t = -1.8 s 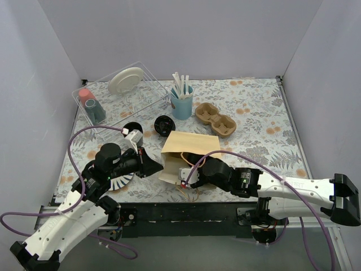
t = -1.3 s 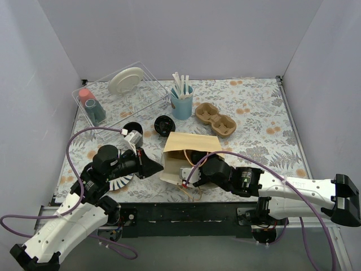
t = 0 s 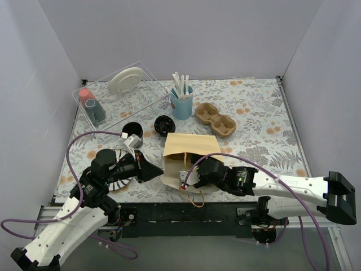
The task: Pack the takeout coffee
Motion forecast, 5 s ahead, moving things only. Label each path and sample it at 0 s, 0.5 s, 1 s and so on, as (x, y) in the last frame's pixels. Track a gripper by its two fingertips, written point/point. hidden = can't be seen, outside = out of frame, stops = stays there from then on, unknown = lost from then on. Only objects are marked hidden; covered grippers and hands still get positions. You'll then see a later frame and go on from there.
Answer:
brown paper bag: (192, 162) (191, 160) (190, 158) (189, 157) (190, 158) (192, 161) (193, 163) (192, 161) (192, 156) (192, 151) (192, 148)
robot's left gripper: (163, 171)/(164, 171) (163, 171)/(164, 171) (163, 170)/(163, 171) (163, 170)/(163, 171) (163, 169)/(164, 170) (163, 169)/(164, 169) (163, 167)/(164, 167) (163, 167)/(163, 167) (161, 165)/(164, 166) (158, 153)/(168, 155) (155, 143)/(167, 145)
robot's right gripper: (204, 166)/(202, 152) (202, 163)/(202, 149) (199, 160)/(200, 146) (199, 158)/(200, 144) (201, 160)/(201, 144) (201, 164)/(202, 144) (201, 164)/(203, 144) (201, 165)/(202, 146) (198, 161)/(200, 142) (195, 153)/(198, 133) (193, 145)/(196, 130)

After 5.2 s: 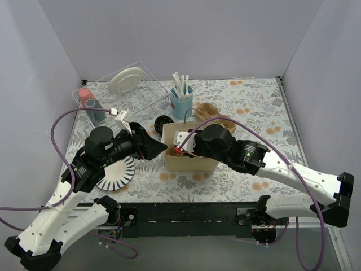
white wrapped straw: (177, 95) (177, 95) (177, 95) (177, 95) (177, 95) (177, 95) (177, 95) (177, 95) (176, 94) (169, 82) (173, 105)
robot's left gripper: (154, 143)/(167, 145) (153, 142)/(166, 145) (154, 141)/(167, 143) (152, 132)/(167, 134) (149, 110)/(166, 110) (158, 86)/(174, 83) (156, 88)/(169, 85) (162, 87)/(168, 86) (167, 82)/(168, 82) (161, 64)/(162, 64) (147, 76)/(148, 76)
robot's right gripper: (192, 143)/(194, 134) (191, 133)/(194, 125) (190, 125)/(193, 117) (188, 117)/(191, 111) (187, 110)/(198, 94) (221, 127)/(238, 107) (224, 130)/(241, 111) (225, 129)/(243, 111) (227, 128)/(245, 110) (233, 119)/(254, 104) (239, 106)/(263, 98)

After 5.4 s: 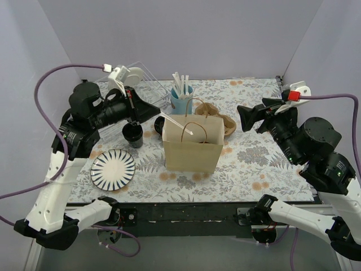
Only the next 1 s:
robot's left gripper: (159, 109)/(160, 110) (158, 116)/(173, 119) (152, 118)/(166, 125)
robot's right gripper: (238, 105)/(261, 98) (231, 123)/(253, 119) (225, 126)/(245, 122)

